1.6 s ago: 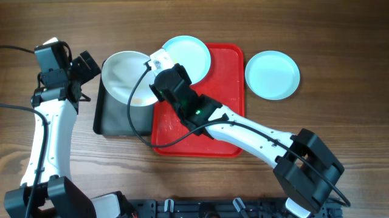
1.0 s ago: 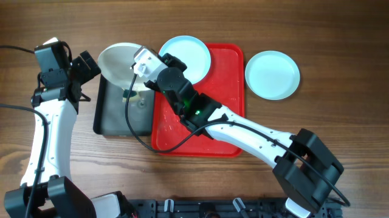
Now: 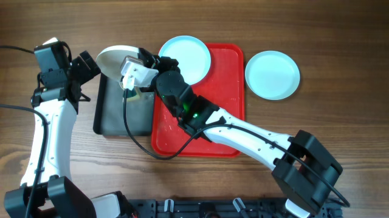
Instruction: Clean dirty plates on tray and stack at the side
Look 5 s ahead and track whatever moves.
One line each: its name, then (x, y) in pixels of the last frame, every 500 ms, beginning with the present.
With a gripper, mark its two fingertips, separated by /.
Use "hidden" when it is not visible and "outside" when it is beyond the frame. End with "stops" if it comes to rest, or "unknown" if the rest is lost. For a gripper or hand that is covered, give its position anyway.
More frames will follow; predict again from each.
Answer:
white plate: (123, 64) (125, 75) (127, 87) (126, 96) (126, 106) (152, 104) (185, 99) (201, 103) (201, 111) (204, 107) (227, 85)
robot's right gripper: (140, 50)/(140, 50) (140, 51)/(140, 51) (146, 66)/(147, 65) (149, 77)/(149, 77) (149, 87)/(150, 87) (179, 81)/(179, 81) (219, 83)/(220, 83) (229, 95)/(229, 95) (225, 102)/(226, 102) (226, 97)/(226, 97) (256, 78)/(256, 78)

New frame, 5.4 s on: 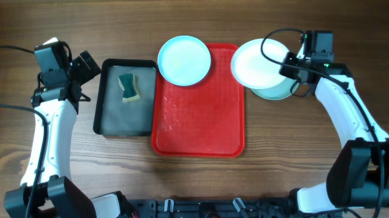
white plate: (261, 64) (278, 62) (275, 65) (272, 68) (270, 71) (270, 79) (272, 80) stops
light blue plate with yellow smear: (184, 61) (184, 61) (184, 61) (184, 61) (184, 61) (184, 61) (184, 61) (184, 61) (187, 69) (196, 86) (199, 90)
robot's right gripper: (290, 66)/(290, 66) (305, 68)/(306, 68) (299, 79)/(299, 79) (282, 77)/(282, 77) (269, 91)/(269, 91) (270, 101)/(271, 101) (233, 61)/(239, 60) (206, 54)/(217, 51) (211, 60)/(211, 60) (227, 91)/(229, 91) (219, 77)/(225, 76)

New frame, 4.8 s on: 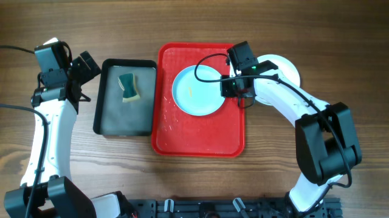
light blue plate with yellow smear: (199, 90) (199, 90) (199, 90) (200, 94) (201, 98) (201, 102) stops
robot's left gripper: (62, 77)/(89, 61) (62, 77)/(89, 61) (62, 77)/(89, 61) (62, 77)/(89, 61) (62, 77)/(89, 61) (62, 77)/(89, 61) (65, 74)/(93, 59) (124, 72)/(145, 59) (115, 62)/(142, 45) (118, 72)/(137, 63) (120, 86)/(137, 79)
robot's right gripper: (223, 89)/(229, 89) (219, 80)/(225, 78) (223, 80)/(226, 79) (225, 87)/(226, 87) (227, 97)/(228, 96) (217, 92)/(234, 89) (212, 92)/(238, 88) stops

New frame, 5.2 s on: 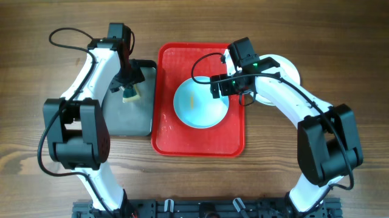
green and yellow sponge: (129, 88) (129, 88) (129, 88) (129, 88) (128, 88) (128, 88) (128, 88) (127, 86) (120, 70) stops
robot's left gripper: (121, 87)/(138, 81) (121, 89)/(134, 85) (124, 92)/(138, 88) (123, 91)/(136, 88) (123, 91)/(136, 88) (124, 89)/(134, 86) (124, 90)/(134, 87) (129, 89)/(129, 89) (116, 64)/(116, 64) stops
robot's right gripper: (212, 90)/(237, 86) (212, 90)/(237, 86) (212, 90)/(237, 86) (212, 90)/(237, 86) (212, 90)/(237, 86) (212, 90)/(237, 86) (212, 90)/(237, 86) (211, 89)/(237, 85) (212, 89)/(237, 83) (218, 87)/(235, 84) (225, 92)/(231, 92)

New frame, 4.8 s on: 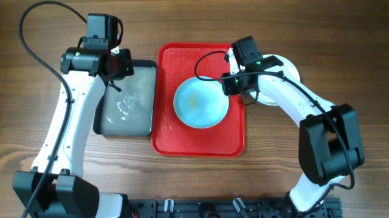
robot's right gripper: (223, 88)/(230, 87) (225, 96)/(230, 96) (219, 101)/(226, 101) (225, 93)/(233, 93) (229, 102)/(234, 102) (231, 104)/(233, 105) (230, 104)/(230, 104) (227, 100)/(228, 101) stops

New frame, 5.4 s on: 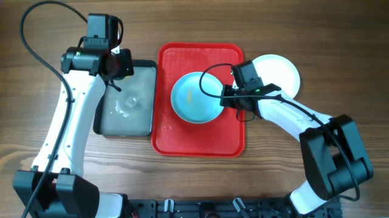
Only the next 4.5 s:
green and yellow sponge: (120, 69) (122, 72) (127, 78) (127, 74) (126, 74) (125, 78) (133, 78) (156, 79) (178, 86) (179, 91)
robot's left gripper: (119, 65)/(119, 65) (121, 68)/(122, 68) (129, 74)/(129, 74) (124, 68)/(124, 68) (123, 68)/(123, 68) (126, 74)/(126, 74) (130, 74)/(130, 74) (166, 75)/(166, 75) (180, 82)/(181, 82) (182, 91)/(182, 91)

